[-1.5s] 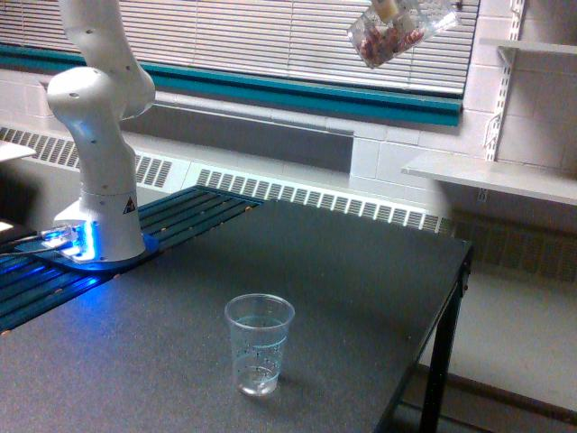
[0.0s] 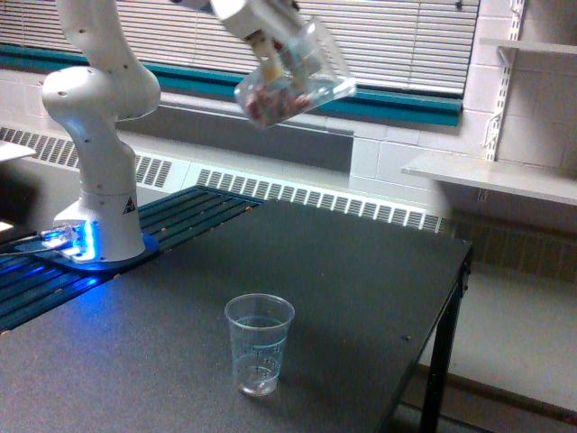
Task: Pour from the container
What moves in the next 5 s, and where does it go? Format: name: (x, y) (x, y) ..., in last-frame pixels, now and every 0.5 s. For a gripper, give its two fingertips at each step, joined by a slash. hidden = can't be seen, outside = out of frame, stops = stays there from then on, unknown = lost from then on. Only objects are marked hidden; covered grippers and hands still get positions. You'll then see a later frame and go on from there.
clear plastic pouring cup: (297, 77) (249, 118) (208, 149) (187, 167) (187, 186) (187, 205) (189, 218) (193, 228) (197, 232) stops
red and white wrapped candies: (275, 105) (227, 145) (185, 169) (163, 185) (164, 201) (166, 216) (173, 227) (179, 239) (184, 243) stops
gripper: (293, 93)/(296, 95) (246, 135)/(249, 136) (202, 163)/(205, 164) (182, 180)/(185, 181) (182, 197)/(184, 198) (186, 216)/(188, 217) (188, 224)/(189, 225) (191, 233)/(192, 234) (194, 236)/(196, 238) (187, 237)/(189, 239) (189, 239)/(191, 240)

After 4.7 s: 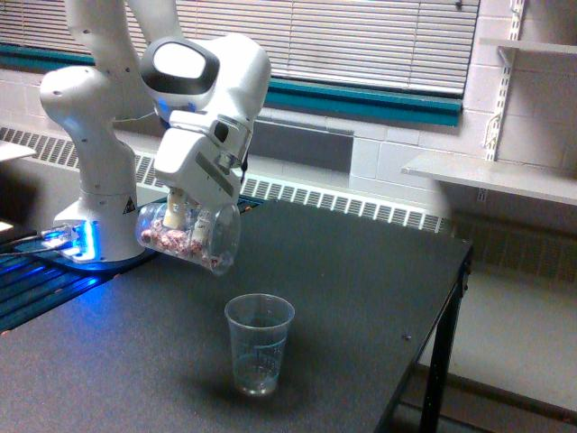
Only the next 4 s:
clear plastic pouring cup: (191, 235) (196, 235) (200, 235) (201, 237) (201, 241) (204, 240) (210, 235) (214, 228) (214, 224)
red and white wrapped candies: (179, 243) (184, 243) (186, 243) (195, 249) (206, 268) (229, 320) (250, 359) (259, 370) (262, 369)
gripper: (186, 238)/(189, 239) (193, 238)/(195, 239) (194, 236)/(196, 238) (195, 238)/(197, 240) (195, 244)/(197, 246) (200, 242)/(201, 244) (203, 239)/(205, 241) (210, 231)/(211, 233) (210, 226)/(210, 228)

